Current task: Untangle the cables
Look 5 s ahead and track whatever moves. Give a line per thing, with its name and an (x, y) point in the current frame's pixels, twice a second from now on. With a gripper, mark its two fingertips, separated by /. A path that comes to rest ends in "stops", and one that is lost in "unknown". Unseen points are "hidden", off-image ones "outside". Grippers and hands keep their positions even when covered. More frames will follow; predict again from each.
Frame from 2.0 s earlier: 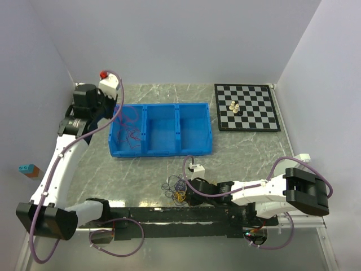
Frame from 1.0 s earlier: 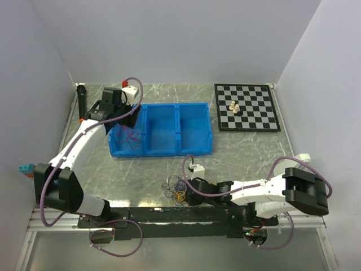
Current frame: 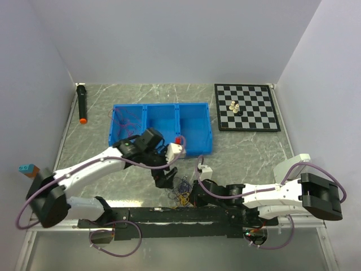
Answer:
dark purple cable: (178, 187) (177, 189) (176, 189) (175, 185) (173, 169) (155, 135) (140, 96) (126, 59) (154, 82) (162, 104) (163, 118)
dark purple cable: (180, 189) (180, 189) (180, 189) (182, 188) (187, 186) (181, 185) (181, 185) (184, 185) (186, 186) stops
robot's left gripper: (169, 171)/(173, 188) (178, 181)/(180, 189) (178, 184)/(180, 190) (173, 178)/(173, 178) (162, 145)/(162, 145) (139, 78)/(139, 78) (76, 21)/(76, 21) (96, 32)/(96, 32) (147, 55)/(147, 55) (153, 54)/(153, 54) (154, 72)/(154, 72)

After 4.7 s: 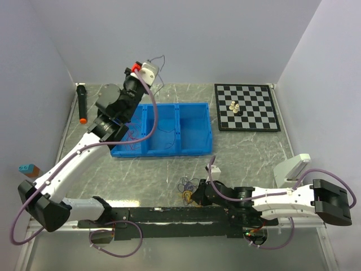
dark purple cable: (162, 112) (163, 122) (163, 132) hidden (162, 135) stops
dark purple cable: (187, 186) (187, 186) (187, 186) (187, 186) (187, 186) (187, 186) (190, 185) (191, 185) (188, 180) (175, 157) (128, 97)
dark purple cable: (187, 192) (187, 192) (187, 192) (187, 192) (187, 192) (187, 192) (190, 192) (191, 192) (190, 192) (187, 189) (154, 160)
yellow cable: (188, 196) (188, 196) (188, 196) (187, 196) (188, 197) (189, 198) (191, 199) (191, 199) (190, 198) (186, 195) (153, 160)
robot's left gripper: (151, 62)/(151, 62) (155, 75)/(155, 75) (157, 108)/(158, 109) (160, 116)/(170, 131) (176, 170)/(175, 188) (186, 174)/(182, 185) (184, 181)/(181, 186) (184, 185)/(184, 185) (184, 164)/(184, 164) (161, 123)/(161, 123) (113, 49)/(113, 49)

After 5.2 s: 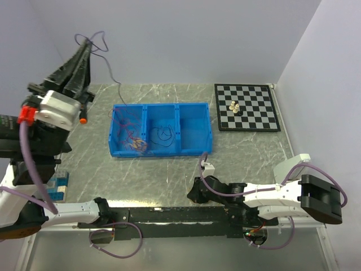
dark purple cable: (110, 73) (113, 79) (154, 125) (161, 135) (157, 137) (155, 138) (155, 138) (145, 113) (99, 66) (152, 77) (162, 81)
dark purple cable: (139, 147) (111, 156) (173, 196) (167, 188) (168, 189) (168, 189) (168, 189) (168, 187) (179, 191) (181, 194) (182, 195)
yellow cable: (138, 145) (107, 152) (172, 188) (168, 183) (171, 183) (171, 183) (168, 183) (168, 182) (178, 185) (183, 189) (184, 189)
robot's left gripper: (96, 39)/(96, 39) (115, 47)/(115, 47) (147, 82)/(147, 82) (158, 99)/(158, 99) (152, 101)/(152, 101) (151, 105)/(151, 105) (151, 105)/(151, 105) (140, 79)/(140, 79) (87, 36)/(87, 36) (158, 67)/(158, 67) (161, 63)/(161, 63)
robot's right gripper: (188, 195)/(189, 195) (176, 185)/(183, 182) (170, 186)/(180, 182) (167, 192)/(176, 188) (173, 189)/(178, 187) (177, 188)/(188, 183) (170, 187)/(179, 183) (176, 185)/(176, 185) (186, 193)/(186, 193) (188, 195)/(188, 195) (189, 196)/(189, 196)

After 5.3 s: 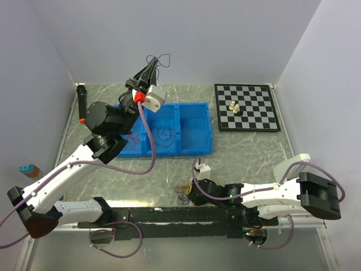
dark purple cable: (159, 79) (163, 93) (165, 107) (165, 123) hidden (165, 126) stops
dark purple cable: (182, 195) (182, 195) (182, 195) (182, 195) (182, 195) (182, 195) (184, 195) (184, 196) (184, 196) (187, 189) (183, 170)
robot's left gripper: (158, 59)/(158, 59) (161, 64)/(161, 64) (167, 77)/(167, 77) (167, 99)/(167, 100) (157, 105)/(165, 113) (178, 152)/(179, 169) (179, 172)/(178, 187) (180, 184)/(178, 194) (180, 185)/(180, 185) (184, 163)/(184, 163) (175, 126)/(175, 126)

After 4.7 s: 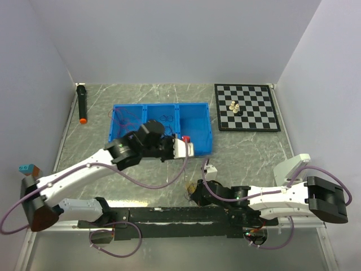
dark purple cable: (188, 186) (181, 163) (165, 174) (161, 178) (164, 180) (165, 180) (168, 181) (179, 170) (179, 163) stops
yellow cable: (191, 187) (180, 187) (180, 191) (181, 193) (183, 193) (184, 193) (183, 192) (191, 176) (193, 163) stops
robot's left gripper: (184, 151)/(184, 151) (170, 115)/(170, 115) (138, 61)/(138, 61) (160, 113)/(162, 116) (172, 169)/(171, 180) (178, 178)/(175, 192) (179, 180)/(177, 186) (183, 174)/(183, 174) (184, 157)/(184, 157) (182, 159)/(182, 159) (181, 159)/(181, 159)
robot's right gripper: (192, 197)/(192, 196) (191, 196)/(191, 196) (191, 197)/(192, 197) (190, 196)/(195, 195) (193, 191)/(198, 190) (198, 193)/(203, 192) (199, 192)/(203, 191) (199, 193)/(203, 192) (195, 187)/(204, 185) (195, 177)/(203, 174) (187, 169)/(195, 165)

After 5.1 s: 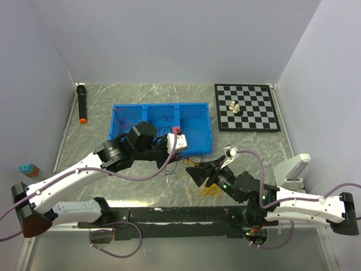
dark purple cable: (177, 163) (173, 162) (166, 160) (159, 159) (153, 163) (150, 163) (144, 161) (146, 160) stops
yellow cable: (192, 162) (192, 160) (205, 156) (216, 149) (200, 136) (192, 140) (192, 142) (192, 141) (192, 141) hidden (192, 141)
robot's left gripper: (181, 159)/(181, 159) (180, 158)/(180, 158) (173, 153)/(173, 153) (157, 143)/(157, 143) (150, 145)/(150, 145) (151, 150)/(151, 150) (150, 144)/(150, 144) (151, 142)/(151, 142) (155, 144)/(155, 144) (156, 145)/(156, 145) (158, 145)/(158, 145)
robot's right gripper: (186, 168)/(194, 164) (187, 165)/(187, 164) (201, 162)/(201, 162) (217, 155)/(217, 155) (206, 136)/(206, 136) (189, 132)/(202, 132) (195, 145)/(202, 142) (183, 147)/(186, 145) (173, 146)/(176, 145) (169, 140)/(170, 140) (175, 143)/(175, 143)

